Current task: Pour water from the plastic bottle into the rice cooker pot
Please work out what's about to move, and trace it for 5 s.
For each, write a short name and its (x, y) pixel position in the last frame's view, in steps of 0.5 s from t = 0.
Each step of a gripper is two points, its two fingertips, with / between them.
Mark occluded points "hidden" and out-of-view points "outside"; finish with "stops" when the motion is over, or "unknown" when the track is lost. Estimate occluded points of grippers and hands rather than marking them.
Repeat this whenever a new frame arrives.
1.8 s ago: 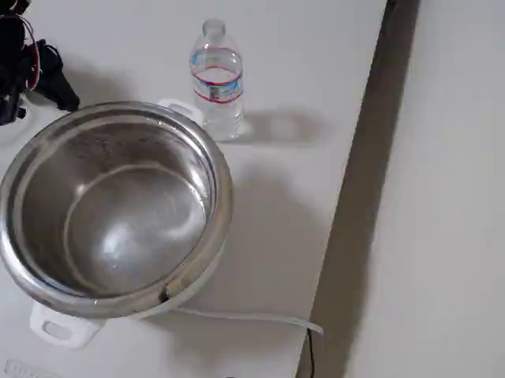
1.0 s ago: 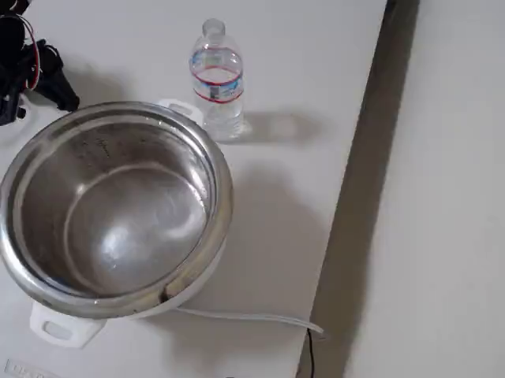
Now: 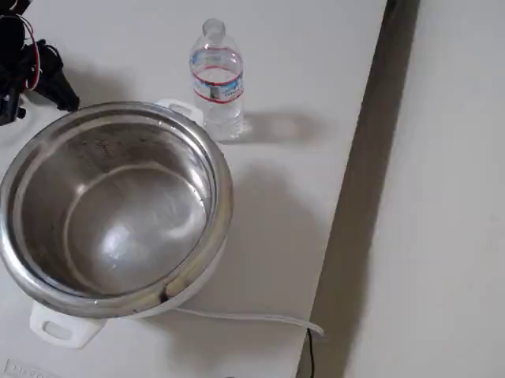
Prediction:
clear plastic water bottle: (218, 83) (218, 83) (218, 83) (219, 82) (226, 76) (233, 70) (235, 57) (210, 30) (166, 57) (128, 69) (115, 65)
black robot gripper: (72, 110)/(78, 104) (113, 110)/(118, 86) (154, 109)/(157, 68) (190, 107)/(192, 55) (207, 100)/(209, 59) (224, 93)/(227, 62) (233, 79)/(235, 56) (204, 47)/(206, 26) (173, 47)/(171, 51) (144, 44)/(137, 60) (133, 41)/(122, 54)

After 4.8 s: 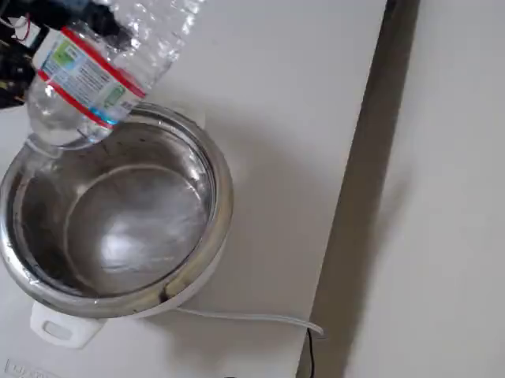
clear plastic water bottle: (110, 63) (123, 68) (135, 72) (145, 76) (146, 78) (147, 81) (147, 84) (151, 85) (170, 67) (197, 11) (215, 27)
black robot gripper: (129, 39)/(118, 52) (139, 44)/(127, 56) (150, 49)/(136, 60) (159, 53)/(144, 64) (161, 56)/(146, 66) (162, 59)/(147, 70) (162, 64)/(147, 74) (166, 65)/(153, 76) (181, 55)/(174, 72) outside outside

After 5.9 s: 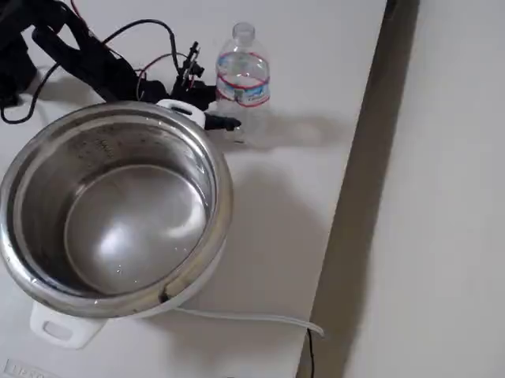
black robot gripper: (241, 124)/(241, 94) (189, 103)/(194, 72) (138, 82)/(147, 50) (93, 69)/(106, 38) (78, 87)/(88, 68) (62, 106)/(69, 98) stops

